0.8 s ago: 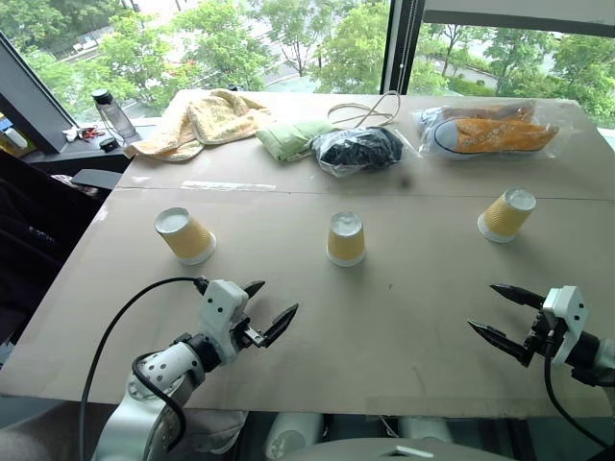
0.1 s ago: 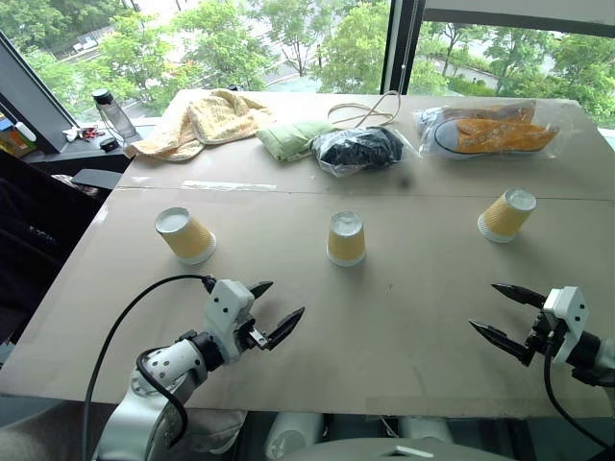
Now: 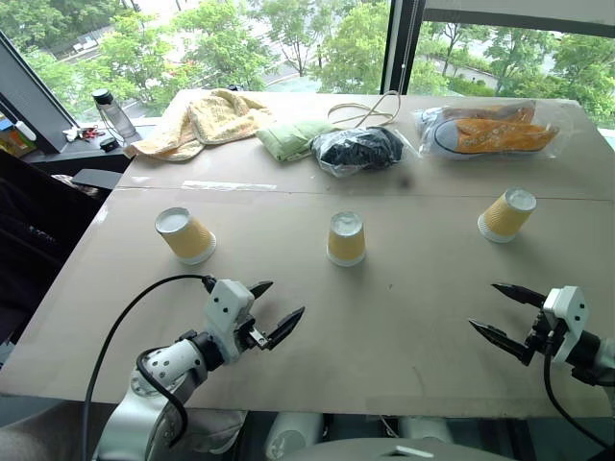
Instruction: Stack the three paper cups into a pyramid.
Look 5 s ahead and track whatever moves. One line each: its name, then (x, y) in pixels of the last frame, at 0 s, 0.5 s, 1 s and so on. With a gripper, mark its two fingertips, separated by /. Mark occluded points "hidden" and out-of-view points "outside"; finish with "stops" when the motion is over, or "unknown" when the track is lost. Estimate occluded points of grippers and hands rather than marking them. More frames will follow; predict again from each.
yellow paper cup: (185, 236) (181, 238) (175, 240) (170, 242) stops
yellow paper cup: (346, 239) (346, 239) (344, 238) (341, 236) (347, 235) (357, 234) stops
yellow paper cup: (506, 215) (501, 214) (497, 212) (493, 209) (492, 208) (492, 208) (492, 208) (489, 207) (489, 207) (439, 226) (399, 240)
left gripper: (273, 282)/(305, 307) (260, 274)/(286, 307) (242, 257)/(266, 295) (224, 239)/(245, 282) (223, 231)/(242, 275) (235, 228)/(252, 273) (305, 182)/(322, 227) (315, 180)/(332, 224) (314, 178)/(332, 222) (303, 201)/(319, 244) (294, 219)/(308, 261)
right gripper: (491, 284)/(469, 321) (430, 245)/(409, 282) (394, 230)/(375, 262) (358, 214)/(340, 242) (355, 204)/(335, 234) (373, 198)/(351, 234) (510, 162)/(460, 183) (525, 181)/(480, 190) (512, 184)/(481, 189) (452, 199)/(428, 214) (404, 211)/(383, 235)

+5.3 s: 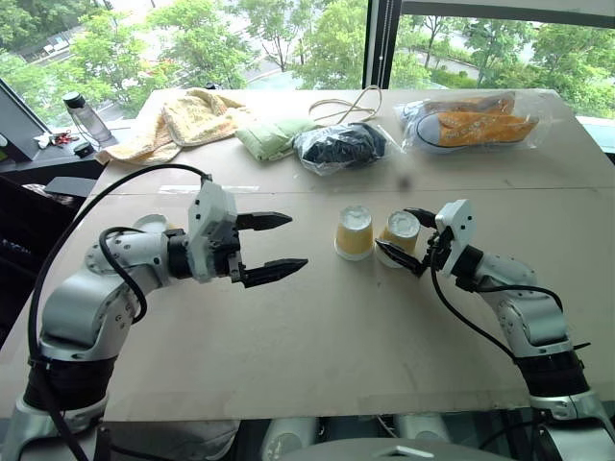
yellow paper cup: (168, 243) hidden (175, 237) (175, 237) (174, 236) (196, 216) (319, 158) (393, 197) stops
yellow paper cup: (399, 240) (399, 240) (406, 241) (406, 241) (406, 241) (407, 241) (411, 243) (405, 241) stops
left gripper: (292, 219)/(307, 260) (235, 174)/(273, 206) (160, 219)/(215, 216) (150, 223)/(200, 219) (148, 224)/(186, 218) (174, 207)/(209, 205) (307, 142)/(335, 158) (395, 174)/(408, 204) (396, 176)/(409, 209) (392, 165)/(407, 209) (330, 200)/(343, 240)
right gripper: (404, 209)/(375, 240) (440, 186)/(411, 225) (430, 209)/(420, 265) (431, 210)/(421, 266) (432, 209)/(420, 263) (438, 206)/(424, 258) (469, 209)/(448, 256) (496, 232)/(470, 277) (499, 232)/(472, 277) (499, 233)/(472, 279) (499, 256)/(474, 294)

